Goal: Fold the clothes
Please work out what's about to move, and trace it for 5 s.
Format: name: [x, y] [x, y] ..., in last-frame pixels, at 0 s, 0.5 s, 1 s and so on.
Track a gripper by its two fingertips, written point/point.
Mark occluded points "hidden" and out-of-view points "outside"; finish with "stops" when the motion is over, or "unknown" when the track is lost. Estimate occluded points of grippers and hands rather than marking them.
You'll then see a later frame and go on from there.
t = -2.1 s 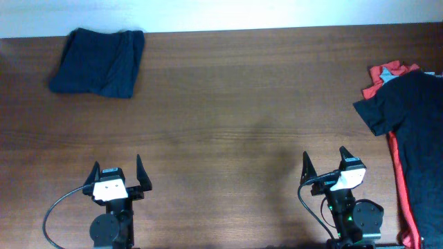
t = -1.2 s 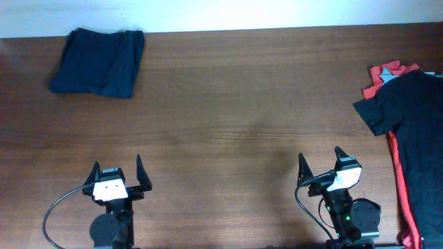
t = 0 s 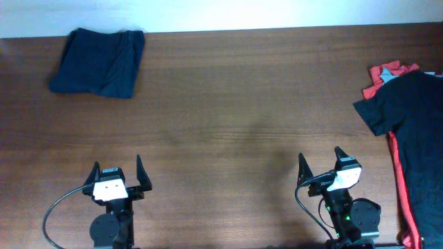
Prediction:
robot's right gripper: [302, 154]/[336, 148] [302, 154]/[336, 148] [302, 154]/[336, 148] [304, 153]/[338, 148] [309, 153]/[344, 151] [341, 118]/[384, 123] [369, 78]/[409, 90] [362, 97]/[383, 106] [353, 104]/[371, 114] [357, 106]/[366, 111] [371, 99]/[371, 99]

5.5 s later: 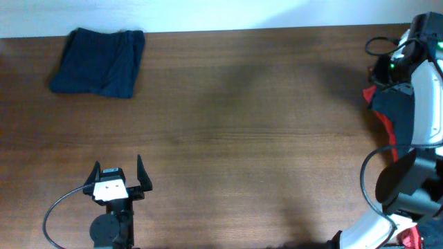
dark green t-shirt: [417, 142] [337, 129] [265, 129] [252, 132] [250, 132] [249, 132] [249, 132] [249, 132] [248, 133] [245, 137] [244, 138]
robot's right gripper: [377, 82]/[378, 82] [249, 76]/[250, 76] [161, 133]/[161, 133] [152, 136]/[153, 135] [145, 145]/[161, 129] [179, 135]/[179, 135] [178, 139]/[178, 139] [175, 150]/[176, 150] [179, 153]/[180, 153] [182, 170]/[182, 170] [172, 170]/[176, 166]

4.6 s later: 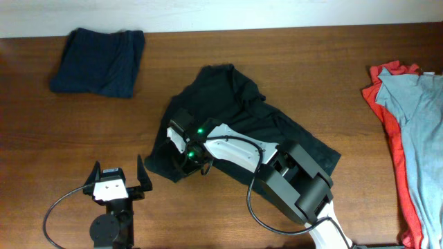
robot's right gripper: [181, 172]/[181, 172] [173, 159]/[178, 155] [255, 99]/[265, 97] [316, 99]/[335, 102] [324, 129]/[339, 131] [321, 157]/[333, 159] [321, 161]/[327, 162] [329, 149]/[330, 149] [341, 134]/[341, 134] [343, 119]/[356, 121] [332, 109]/[354, 113]

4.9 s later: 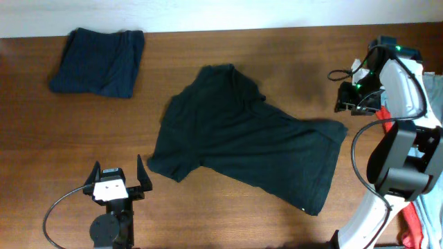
dark green t-shirt: [247, 138] [247, 138] [247, 138] [247, 138] [247, 138] [247, 138] [246, 139] [240, 144] stops
robot's left gripper: [99, 163]/[137, 156] [99, 163]/[137, 156] [98, 155]/[139, 151] [98, 107]/[142, 112] [152, 96]/[174, 100] [171, 114]/[172, 114] [165, 125]/[166, 125] [155, 149]/[155, 149] [163, 147]/[163, 147] [179, 158]/[179, 158] [177, 175]/[177, 175]
robot's right gripper: [336, 110]/[352, 113] [328, 108]/[358, 114] stops

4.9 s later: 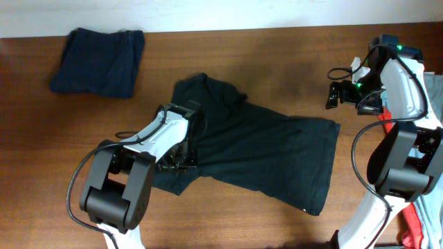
dark green t-shirt: [240, 144] [234, 155] [229, 163] stops
robot's left gripper: [177, 174]/[177, 174] [179, 185]/[179, 185] [175, 213]/[175, 213] [174, 112]/[195, 113] [179, 89]/[193, 99] [193, 87]/[206, 99] [207, 101]/[220, 110] [208, 109]/[220, 117] [213, 109]/[223, 119] stops

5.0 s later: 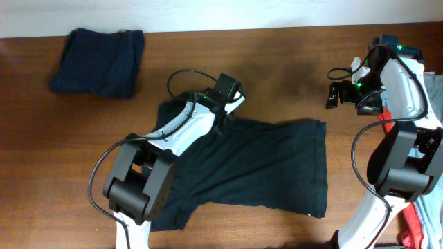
robot's left gripper: [212, 110]/[221, 119] [213, 108]/[218, 112] [216, 100]/[219, 103] [208, 97]/[217, 105] [218, 105]/[227, 115] [218, 110]/[227, 119] [214, 110]/[221, 118] [217, 110]/[220, 112] [216, 101]/[217, 101] [211, 81]/[212, 81] [215, 64]/[217, 65]

